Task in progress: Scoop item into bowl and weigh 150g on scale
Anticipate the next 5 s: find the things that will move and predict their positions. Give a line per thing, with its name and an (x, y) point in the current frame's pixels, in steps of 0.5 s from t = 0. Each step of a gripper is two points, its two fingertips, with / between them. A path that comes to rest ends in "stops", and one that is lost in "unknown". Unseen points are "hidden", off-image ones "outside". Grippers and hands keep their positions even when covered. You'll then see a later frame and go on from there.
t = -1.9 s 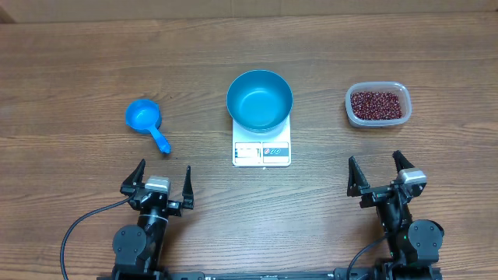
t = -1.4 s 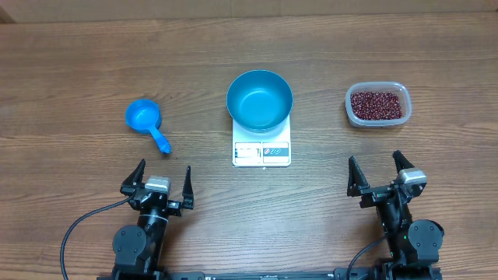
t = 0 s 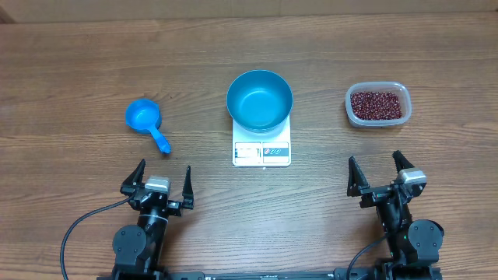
robot's left gripper: (146, 161)/(188, 168) (146, 161)/(188, 168) (146, 161)/(188, 168) (146, 161)/(188, 168) (154, 160)/(195, 171) (146, 148)/(190, 159) (152, 114)/(196, 126) (168, 119)/(207, 126) (148, 142)/(177, 128) (151, 157)/(165, 145) (156, 155)/(165, 148)
robot's right gripper: (352, 159)/(393, 153) (352, 159)/(393, 153) (352, 159)/(393, 153) (352, 159)/(393, 153) (350, 159)/(391, 151) (347, 164)/(388, 151) (351, 141)/(392, 133) (342, 128)/(378, 125) (333, 130)/(366, 127) stops

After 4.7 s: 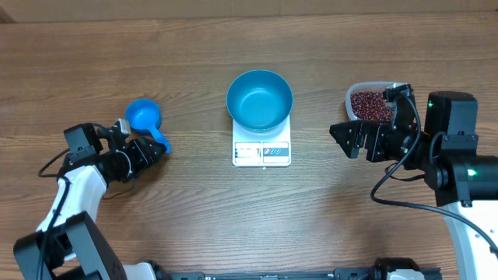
blue measuring scoop: (146, 122) (146, 121) (146, 121) (146, 122) (147, 123) (149, 123) (150, 123) (154, 124) (158, 126) (161, 121) (169, 99)
robot's left gripper: (154, 156)/(164, 147) (155, 152)/(163, 145) (154, 145)/(161, 139) (159, 139)/(166, 133) (153, 151)/(165, 142) (117, 118)/(136, 108) (122, 118)/(136, 112) (135, 119)/(142, 116) (144, 118)/(148, 116) (148, 123)/(148, 123) (148, 97)/(148, 97)
robot's right gripper: (333, 130)/(365, 127) (333, 130)/(365, 127) (333, 129)/(365, 127) (333, 129)/(365, 127) (333, 129)/(365, 127) (332, 129)/(365, 127) (329, 130)/(360, 131) (329, 131)/(360, 132) (329, 134)/(360, 135) (329, 134)/(360, 136) (324, 108)/(348, 116)

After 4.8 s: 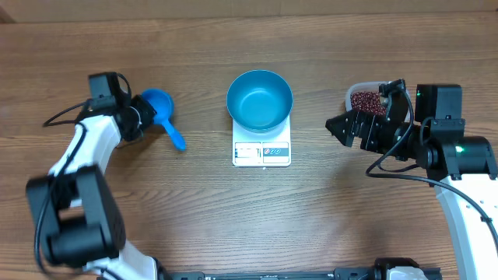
blue measuring scoop: (161, 114) (181, 78) (201, 83) (220, 87) (236, 91) (237, 92) (238, 92) (262, 93) (301, 93) (340, 93) (346, 103)
robot's left gripper: (150, 115)/(150, 115) (183, 90)/(183, 90) (231, 100)/(231, 99) (237, 103)/(237, 103) (237, 107)/(237, 107) (237, 107)/(237, 107) (237, 107)/(237, 107) (237, 119)/(238, 95) (222, 101)/(230, 83) (218, 113)/(238, 106) (211, 116)/(240, 112)
robot's right gripper: (328, 125)/(358, 131) (314, 96)/(331, 105) (267, 104)/(287, 107) (251, 104)/(264, 104) (254, 98)/(260, 98) (252, 100)/(259, 100) (254, 101)/(255, 101) (255, 101)/(255, 101) (297, 90)/(297, 90) (357, 107)/(357, 107) (361, 117)/(361, 117)

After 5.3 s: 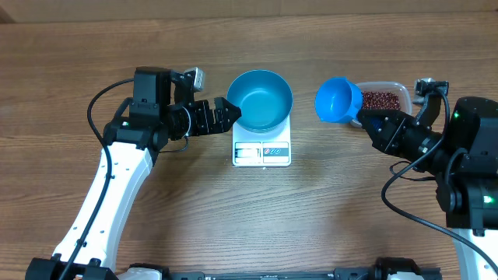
blue measuring scoop: (344, 103) (343, 105) (343, 106) (343, 109) (342, 111) (342, 113) (350, 112) (364, 110) (382, 104) (397, 107) (397, 107)
robot's left gripper: (210, 117)/(240, 112) (210, 117)/(240, 112) (210, 117)/(240, 112) (210, 117)/(239, 112) (210, 117)/(239, 112) (210, 117)/(239, 112) (205, 114)/(236, 110) (203, 112)/(232, 111) (204, 101)/(241, 104) (217, 104)/(255, 112) (220, 106)/(258, 113)
robot's right gripper: (360, 114)/(360, 114) (360, 116)/(360, 116) (360, 118)/(360, 118) (359, 122)/(359, 122) (358, 123)/(358, 123) (358, 123)/(358, 123) (359, 123)/(359, 123) (380, 119)/(380, 119) (398, 109)/(398, 109) (409, 113)/(409, 113) (409, 114)/(409, 114)

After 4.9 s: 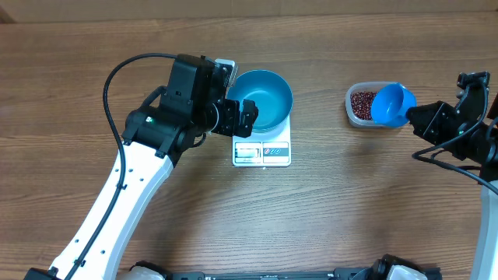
robot's left gripper: (219, 105)/(257, 113) (225, 111)/(263, 115) (224, 130)/(259, 128) (239, 132)/(272, 133) (268, 156)/(288, 160) (272, 156)/(272, 156) (273, 153)/(273, 153) (276, 147)/(276, 147) (269, 147)/(269, 147) stops

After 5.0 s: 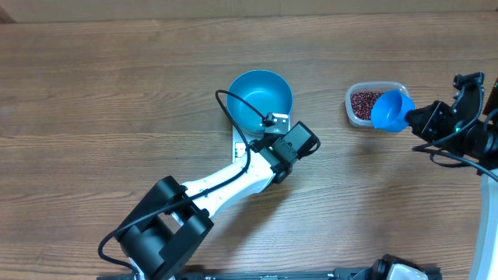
robot's left gripper: (267, 149)/(268, 149) (266, 151)/(266, 151) (267, 150)/(267, 150) (267, 150)/(267, 150) (267, 151)/(267, 151) (267, 150)/(267, 150) (272, 145)/(272, 145) (274, 138)/(275, 138) (262, 154)/(262, 154) (243, 145)/(243, 145) (226, 137)/(228, 137)

